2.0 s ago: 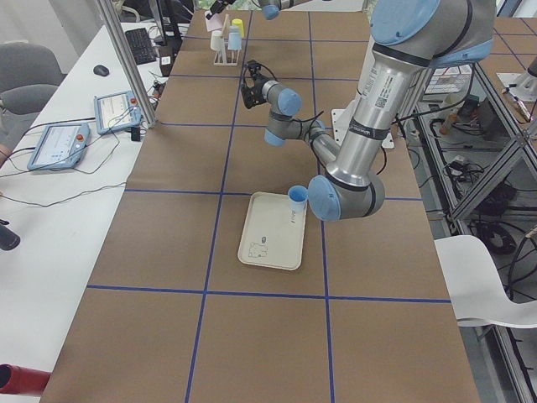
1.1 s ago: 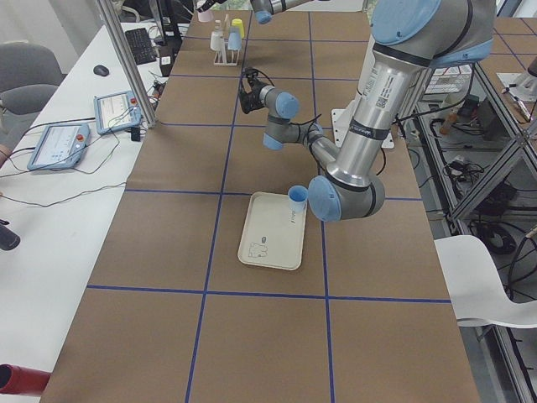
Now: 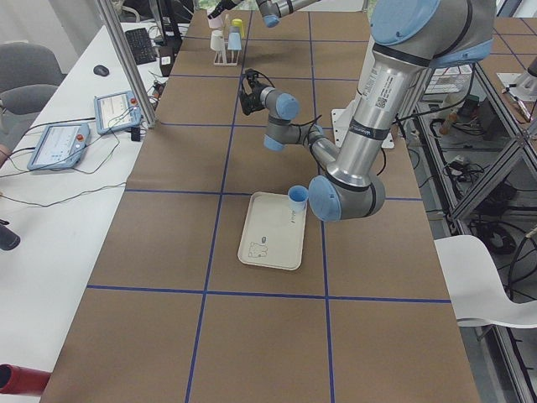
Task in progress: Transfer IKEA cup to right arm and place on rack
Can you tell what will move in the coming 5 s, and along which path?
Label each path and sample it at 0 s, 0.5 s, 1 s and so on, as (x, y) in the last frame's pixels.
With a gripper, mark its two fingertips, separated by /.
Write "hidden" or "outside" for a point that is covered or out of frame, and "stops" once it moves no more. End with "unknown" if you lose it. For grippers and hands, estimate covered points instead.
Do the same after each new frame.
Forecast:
pale pink cup: (215, 20) (217, 23) (217, 26) (218, 29) stops
robot's left gripper: (249, 96)/(245, 76) (249, 96)/(245, 76) (246, 101)/(242, 80) (235, 138)/(235, 116) (229, 171)/(232, 148) (249, 189)/(252, 169) (274, 199)/(277, 179) (289, 207)/(291, 188) (296, 213)/(297, 193) (299, 213)/(300, 199) (304, 206)/(304, 205)
robot's right gripper: (210, 18)/(214, 13) (212, 21)/(216, 15) (212, 24)/(218, 16) (210, 24)/(215, 16) (211, 24)/(216, 17) (213, 28)/(217, 21) (217, 27)/(220, 21) (221, 27)/(225, 20) (222, 29)/(226, 22) (223, 31)/(226, 25) (223, 33)/(227, 27)

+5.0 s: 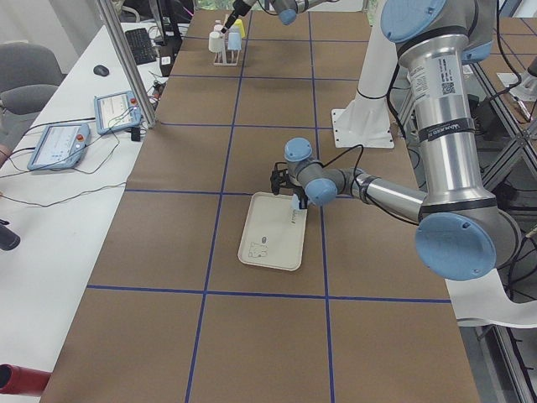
light blue cup: (298, 198) (279, 172) hidden hidden hidden (250, 56) (257, 48) (260, 45) (263, 44) stops
robot's left gripper: (304, 205)/(304, 204) (286, 184)/(286, 183) (263, 136)/(263, 135) (254, 99)/(254, 98) (249, 81)/(249, 80) (256, 62)/(256, 61) (262, 55)/(262, 54) (265, 54)/(265, 53) (268, 52)/(268, 51) stops
robot's right gripper: (223, 33)/(227, 27) (223, 37)/(227, 32) (235, 42)/(240, 43) (253, 36)/(259, 45) (264, 33)/(271, 47) (258, 38)/(268, 52) (253, 37)/(265, 52) stops

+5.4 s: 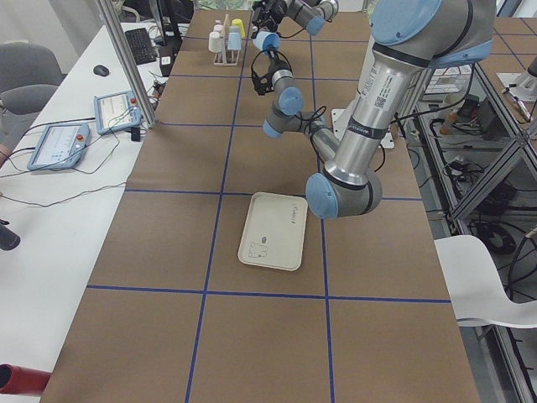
light blue cup: (267, 41) (250, 37) (234, 33) (213, 24) (198, 16) (204, 14) (209, 11) (211, 14) (213, 17) (215, 21) (216, 25)
robot's left gripper: (272, 53)/(270, 48) (272, 67)/(265, 48) (260, 79)/(254, 60) (254, 88)/(249, 69) (252, 92)/(247, 73) (251, 94)/(246, 74) stops
robot's right gripper: (254, 39)/(263, 50) (251, 36)/(259, 48) (227, 27)/(234, 36) (199, 20)/(205, 21) (190, 12)/(197, 8) (200, 10)/(206, 5) (202, 7)/(208, 2) (204, 11)/(209, 6) (207, 13)/(212, 8) (208, 14)/(214, 9) (209, 17)/(217, 10)

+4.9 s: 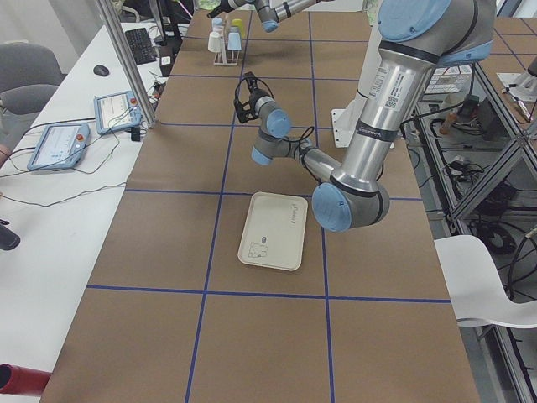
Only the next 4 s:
robot's left gripper: (251, 95)/(246, 76) (234, 114)/(231, 92) (201, 162)/(203, 138) (159, 217)/(170, 193) (156, 263)/(170, 236) (187, 269)/(197, 241) (219, 263)/(226, 234) (230, 261)/(236, 232) (230, 255)/(237, 226)
robot's right gripper: (209, 17)/(217, 10) (209, 16)/(216, 8) (210, 6)/outside outside outside outside (248, 5)/outside (252, 8)/outside (255, 9)/(251, 1)

